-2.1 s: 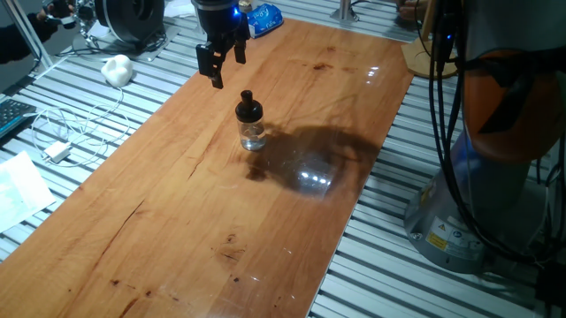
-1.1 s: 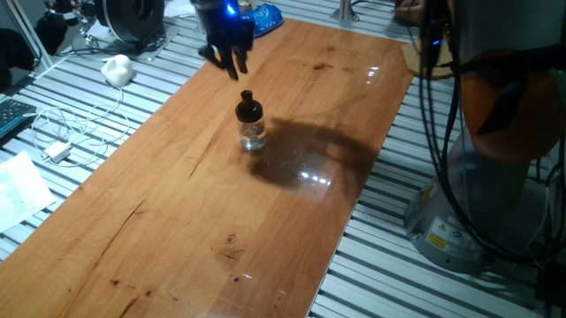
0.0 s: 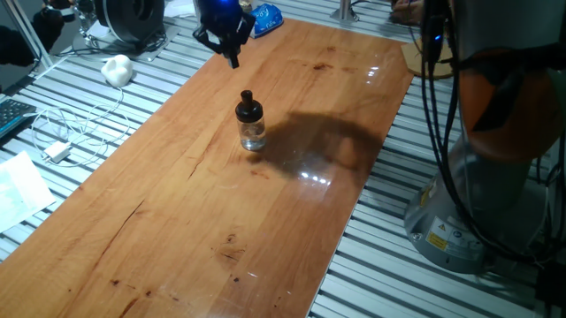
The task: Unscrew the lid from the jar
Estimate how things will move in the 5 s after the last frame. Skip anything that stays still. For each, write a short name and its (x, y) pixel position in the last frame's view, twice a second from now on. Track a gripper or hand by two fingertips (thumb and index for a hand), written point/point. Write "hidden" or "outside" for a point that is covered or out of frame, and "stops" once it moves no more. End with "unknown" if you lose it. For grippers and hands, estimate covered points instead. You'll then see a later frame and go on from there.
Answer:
gripper: (234, 64)/(234, 64) (231, 59)/(231, 59) (222, 58)/(222, 58) (222, 58)/(222, 58) (222, 57)/(222, 57) (222, 59)/(225, 56) (226, 70)/(239, 57) (231, 75)/(257, 54) (235, 75)/(266, 58) (235, 81)/(263, 71) (233, 86)/(262, 78)

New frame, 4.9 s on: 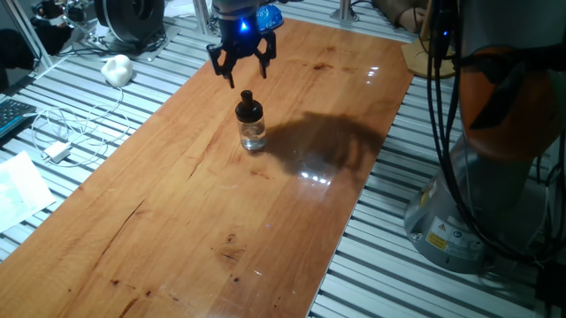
gripper: (233, 85)/(262, 77) (230, 84)/(264, 77) (228, 81)/(266, 78) (233, 85)/(270, 87) (230, 91)/(266, 95) (230, 95)/(266, 98) (230, 98)/(265, 101) (231, 102)/(266, 106) (231, 104)/(266, 108) stops

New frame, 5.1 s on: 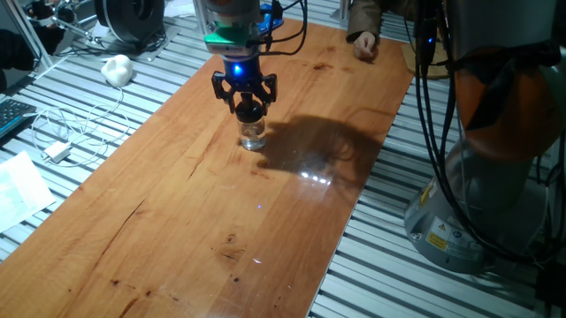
human hand: (370, 50)/(369, 57) (341, 76)/(337, 74) (306, 107)/(296, 97) (272, 136)/(247, 127) (265, 141)/(238, 133) stops
gripper: (233, 109)/(265, 111) (235, 111)/(263, 112) (236, 112)/(262, 111) (236, 113)/(262, 110) (236, 115)/(261, 109) (237, 116)/(260, 107) (236, 116)/(258, 105) (238, 117)/(257, 103) (239, 118)/(255, 102) (241, 118)/(253, 101) (242, 118)/(250, 100)

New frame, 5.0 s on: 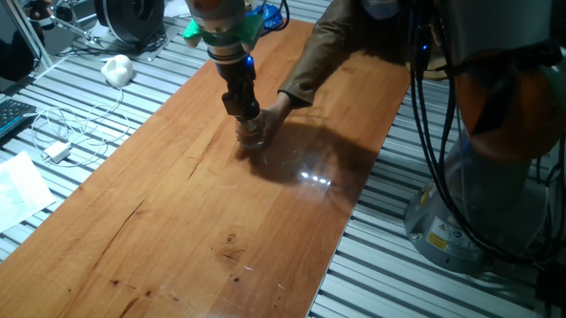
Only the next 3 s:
human hand: (264, 140)/(237, 132) (265, 139)/(237, 132) (267, 139)/(237, 131) (267, 139)/(237, 131) (267, 139)/(237, 131) (266, 139)/(237, 131) (252, 103)/(229, 107)
gripper: (242, 118)/(250, 100) (242, 115)/(249, 97) (240, 111)/(247, 91) (239, 114)/(247, 94) (238, 118)/(247, 95) (237, 112)/(247, 90) (241, 99)/(254, 79)

